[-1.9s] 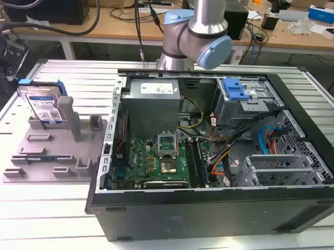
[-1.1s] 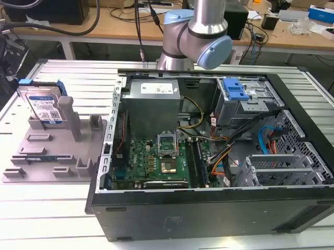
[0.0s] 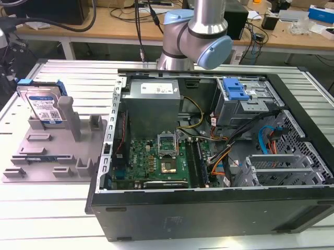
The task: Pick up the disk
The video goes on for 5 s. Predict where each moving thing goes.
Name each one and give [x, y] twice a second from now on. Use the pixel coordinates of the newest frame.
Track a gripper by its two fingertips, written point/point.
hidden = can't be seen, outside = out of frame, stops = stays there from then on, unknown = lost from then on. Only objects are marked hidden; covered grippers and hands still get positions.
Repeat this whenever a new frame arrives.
black robot gripper: [15, 93]/[25, 91] [16, 93]/[25, 90] [16, 93]/[25, 90] [17, 92]/[25, 90] [20, 91]/[26, 89] [24, 88]/[27, 87] stops

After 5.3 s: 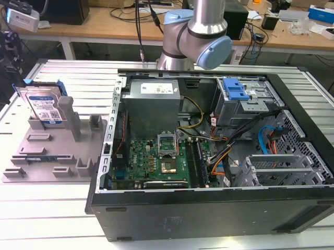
black robot gripper: [23, 86]/[26, 84] [24, 85]/[26, 81] [21, 86]/[29, 74] [17, 84]/[28, 70] [16, 82]/[26, 68] [16, 82]/[25, 69] [17, 83]/[25, 69] [18, 83]/[27, 70] [19, 85]/[28, 72] [20, 88]/[30, 75] [22, 91]/[31, 78]

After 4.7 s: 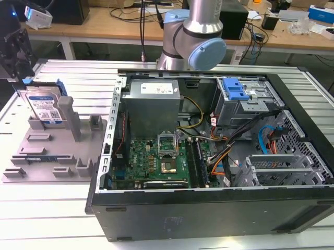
black robot gripper: [20, 89]/[30, 77] [22, 92]/[31, 79] [23, 93]/[32, 81] [24, 94]/[32, 83] [25, 95]/[32, 84] [25, 96]/[32, 85] [25, 96]/[32, 87] [25, 97]/[31, 89] stops

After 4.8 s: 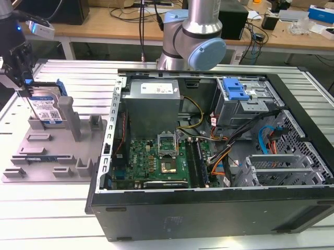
hard disk in blue caddy: [45, 105] [45, 105] [45, 105] [45, 105] [45, 106] [45, 106] [45, 106] [45, 105] [44, 103] [41, 97] [39, 92]
black robot gripper: [26, 97]/[31, 90] [27, 97]/[31, 90] [27, 97]/[31, 91] [28, 97]/[32, 91] [28, 97]/[32, 92] [29, 97]/[31, 92] [29, 97]/[31, 92] [28, 97]/[31, 92] [26, 94]/[29, 89] [23, 88]/[26, 83] [20, 83]/[23, 77]

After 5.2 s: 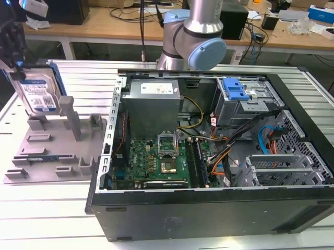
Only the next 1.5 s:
hard disk in blue caddy: [38, 90] [34, 79] [28, 67] [22, 53]
black robot gripper: [19, 80]/[22, 75] [13, 67]/[16, 62] [6, 52]/[9, 47] [0, 36]/[2, 31]

